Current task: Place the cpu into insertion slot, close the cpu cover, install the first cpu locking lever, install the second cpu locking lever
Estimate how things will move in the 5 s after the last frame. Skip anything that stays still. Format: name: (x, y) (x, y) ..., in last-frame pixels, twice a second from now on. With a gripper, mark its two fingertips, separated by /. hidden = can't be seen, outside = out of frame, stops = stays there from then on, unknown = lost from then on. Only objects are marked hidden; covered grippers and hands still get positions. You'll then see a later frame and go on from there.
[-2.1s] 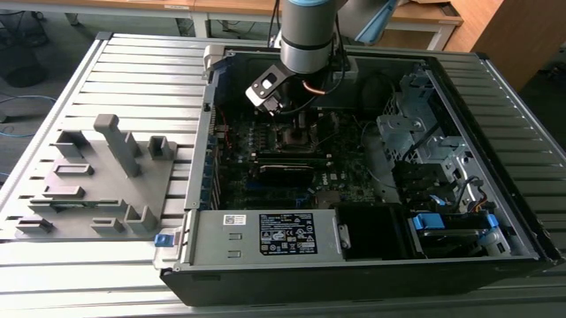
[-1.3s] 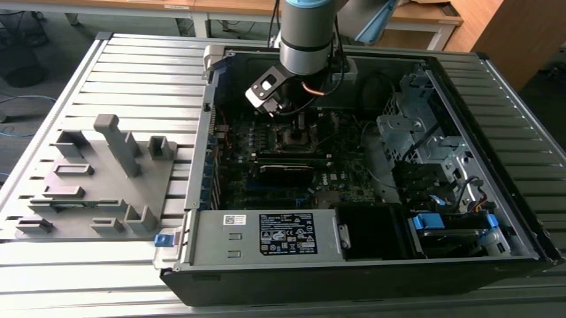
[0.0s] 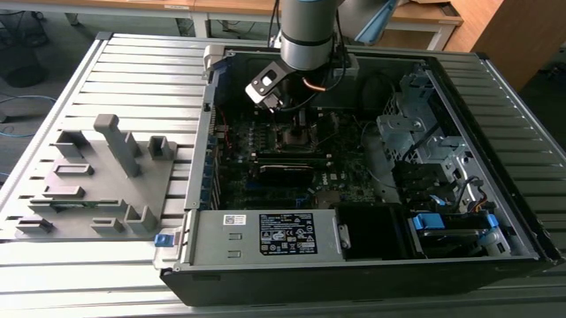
gripper: (299, 134)/(299, 133) (299, 129)/(299, 129) (300, 125)/(300, 125) (300, 125)/(300, 124) (300, 125)/(300, 124) (300, 124)/(300, 124) (301, 122)/(301, 121) stops

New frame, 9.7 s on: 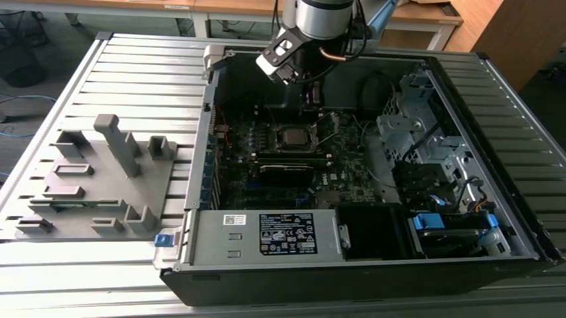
gripper: (308, 116)/(308, 116) (308, 116)/(308, 116) (310, 116)/(310, 116) (313, 116)/(313, 115) (315, 116)/(315, 115) (315, 115)/(315, 115) (316, 115)/(316, 115) (318, 115)/(318, 115) (322, 115)/(322, 115) (326, 115)/(326, 114) (329, 115)/(329, 114)

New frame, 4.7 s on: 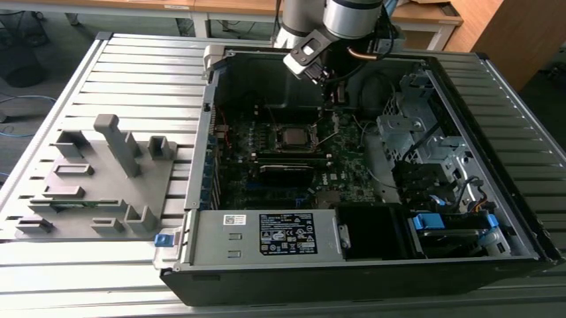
gripper: (327, 115)/(327, 114) (331, 115)/(331, 114) (335, 115)/(335, 114) (339, 114)/(339, 114) (343, 114)/(343, 114) (346, 114)/(346, 114) (348, 114)/(348, 114) (348, 114)/(348, 114) (347, 116)/(347, 116) stops

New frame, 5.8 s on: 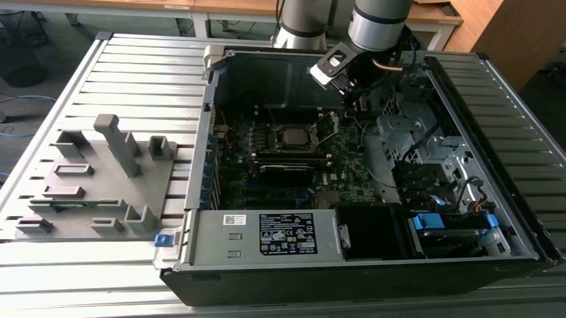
metal CPU socket cover: (325, 128) (324, 127) (322, 126) (319, 125) (317, 125) (315, 125) (314, 125) (313, 125) (303, 127) (298, 132) (295, 136)
gripper: (346, 120)/(346, 120) (344, 120)/(344, 120) (339, 121)/(339, 120) (335, 121)/(335, 120) (330, 121)/(330, 120) (328, 121)/(328, 120) (326, 121)/(326, 121) (324, 121)/(324, 121) (321, 122)/(321, 121) stops

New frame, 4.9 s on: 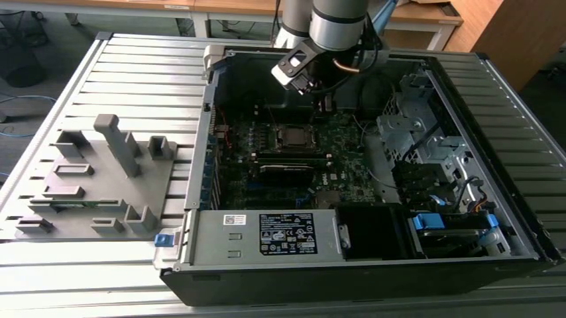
gripper: (318, 122)/(318, 122) (316, 122)/(316, 122) (315, 123)/(314, 122) (311, 123)/(311, 123) (309, 123)/(309, 123) (307, 123)/(307, 123) (307, 124)/(307, 123) (305, 124)/(305, 124) stops

